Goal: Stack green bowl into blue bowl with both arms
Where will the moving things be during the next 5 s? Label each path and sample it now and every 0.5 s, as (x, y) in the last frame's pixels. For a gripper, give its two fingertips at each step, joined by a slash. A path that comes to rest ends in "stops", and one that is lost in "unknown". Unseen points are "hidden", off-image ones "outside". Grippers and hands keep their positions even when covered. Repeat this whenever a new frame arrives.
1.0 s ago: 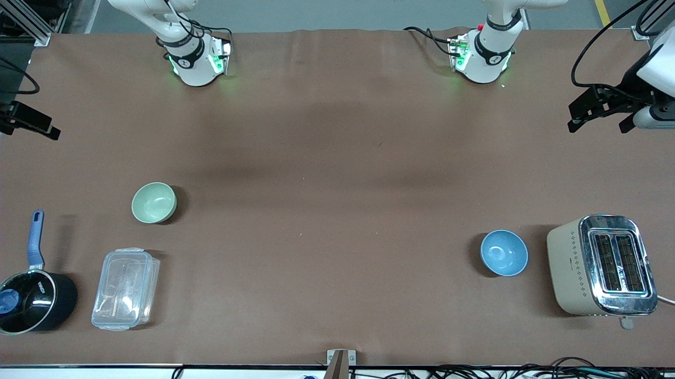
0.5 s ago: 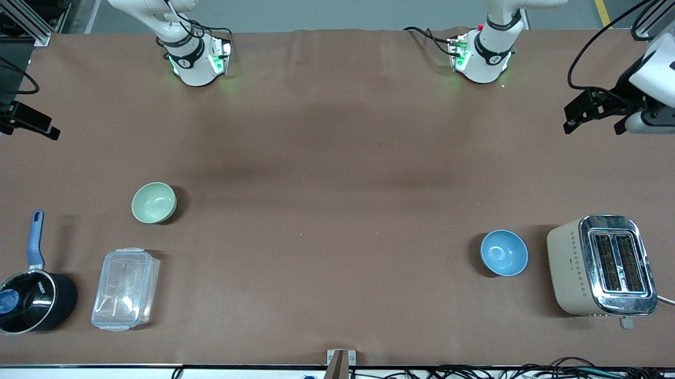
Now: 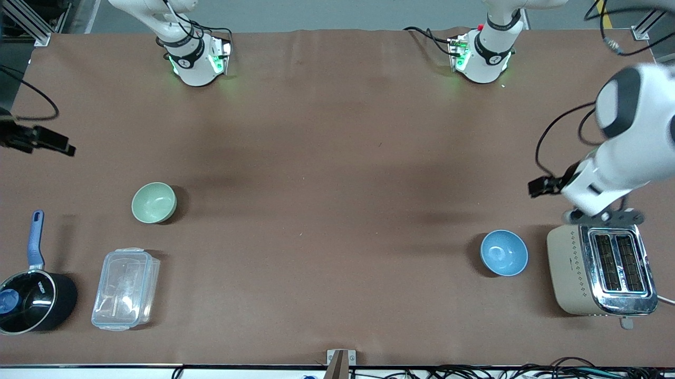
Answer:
green bowl: (154, 202) (154, 202) (154, 202) (154, 202) (168, 192) (184, 180) (229, 178) (288, 181) (313, 186) (315, 191) (318, 197)
blue bowl: (504, 253) (504, 253) (498, 251) (491, 250) (426, 233) (350, 213) (321, 206) (316, 206) stops
robot's left gripper: (533, 195)/(572, 195) (511, 229)/(543, 230) (514, 245)/(536, 244) (510, 247)/(514, 247) (442, 236)/(444, 236) (358, 204)/(359, 204) (330, 202)/(335, 201) (363, 226)/(390, 218) (501, 204)/(543, 199) (563, 149)/(610, 149) (573, 136)/(620, 135)
robot's right gripper: (35, 150)/(73, 153) (95, 190)/(125, 190) (122, 198)/(149, 198) (138, 199)/(152, 199) (142, 195)/(144, 195) (146, 178)/(148, 178) (219, 170)/(221, 170) (277, 172)/(279, 173) (300, 187)/(301, 188) stops

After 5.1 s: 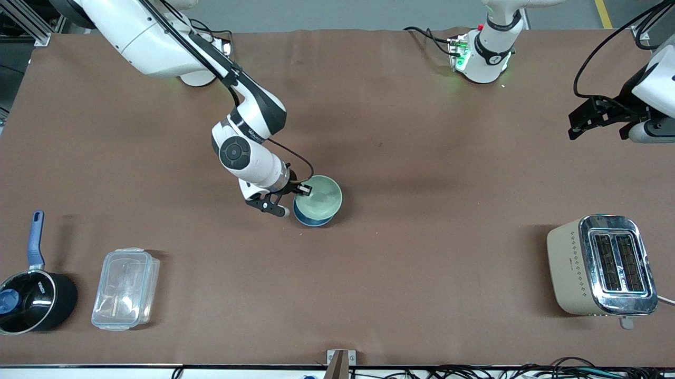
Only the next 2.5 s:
robot's right gripper: (302, 192)/(303, 193) (299, 193)/(307, 196) (291, 194)/(304, 199) (228, 175)/(259, 188) (76, 170)/(114, 181) (1, 126)/(45, 133)

